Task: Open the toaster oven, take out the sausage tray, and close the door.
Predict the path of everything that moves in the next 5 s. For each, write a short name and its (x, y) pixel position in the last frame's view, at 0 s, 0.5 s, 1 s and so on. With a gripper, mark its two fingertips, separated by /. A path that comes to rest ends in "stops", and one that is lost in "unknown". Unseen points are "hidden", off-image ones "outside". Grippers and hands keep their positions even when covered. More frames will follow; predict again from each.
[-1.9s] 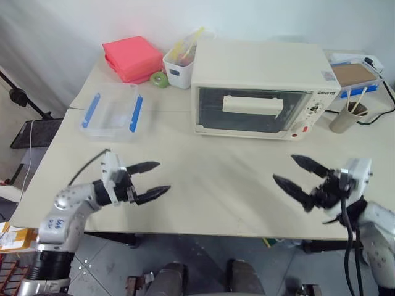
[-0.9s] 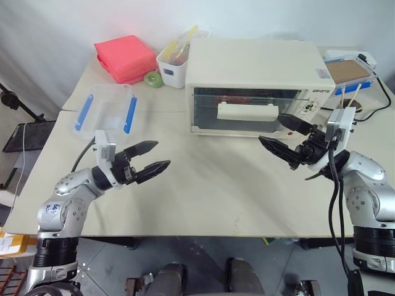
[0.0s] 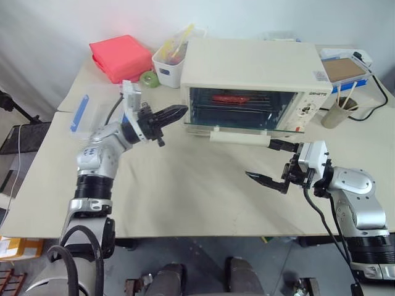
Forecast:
glass oven door with white handle: (242, 130) (240, 140) (238, 155) (237, 160) (232, 158) (231, 157) (229, 156) stops
metal baking tray: (238, 96) (239, 96) (241, 96) (242, 96) (237, 94) (235, 94) (232, 92) (236, 102) (233, 131) (238, 136) (226, 138)
red sausage: (231, 99) (232, 99) (234, 99) (235, 99) (230, 97) (228, 97) (225, 96) (228, 109) (227, 139) (230, 147) (219, 149)
left gripper: (188, 107)/(188, 109) (199, 124)/(200, 126) (208, 144)/(209, 146) (202, 149)/(209, 165) (193, 139)/(204, 163) (197, 123)/(208, 148) (206, 97)/(218, 120) (206, 91)/(218, 110) (201, 88)/(213, 107) (171, 114)/(172, 117) (176, 126)/(176, 129)
right gripper: (265, 142)/(245, 172) (296, 146)/(271, 173) (334, 152)/(303, 176) (295, 124)/(266, 147) (260, 99)/(243, 122) (253, 98)/(244, 112) (244, 97)/(243, 102) (248, 111)/(248, 115) (246, 142)/(246, 147) (250, 147)/(250, 152) (239, 148)/(239, 153)

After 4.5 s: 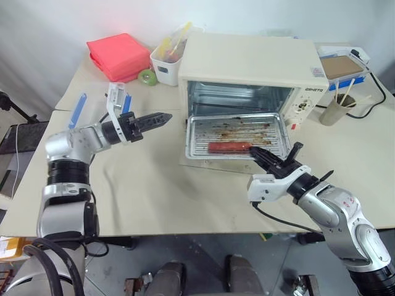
glass oven door with white handle: (229, 154) (228, 154) (227, 154) (227, 154) (227, 154) (227, 155) (233, 136) (242, 113) (241, 108) stops
metal baking tray: (238, 136) (226, 138) (215, 140) (192, 146) (158, 152) (124, 159) (125, 160) (156, 169) (193, 178) (210, 183) (226, 188)
red sausage: (230, 147) (219, 149) (208, 151) (189, 157) (161, 163) (132, 168) (135, 168) (159, 180) (193, 189) (217, 194) (240, 199)
left gripper: (171, 114)/(172, 117) (176, 126)/(176, 129) (182, 138)/(181, 141) (164, 149)/(164, 152) (133, 160)/(134, 164) (102, 172)/(104, 176) (107, 173)/(107, 178) (131, 176)/(130, 181) (161, 175)/(160, 179) (171, 172)/(172, 176) (182, 170)/(183, 173)
right gripper: (250, 147)/(250, 152) (239, 148)/(239, 153) (229, 149)/(229, 153) (238, 156)/(238, 160) (258, 166)/(257, 170) (277, 176)/(276, 179) (273, 145)/(272, 148) (290, 152)/(284, 165) (301, 174)/(290, 198) (308, 181)/(294, 207) (315, 189)/(297, 216)

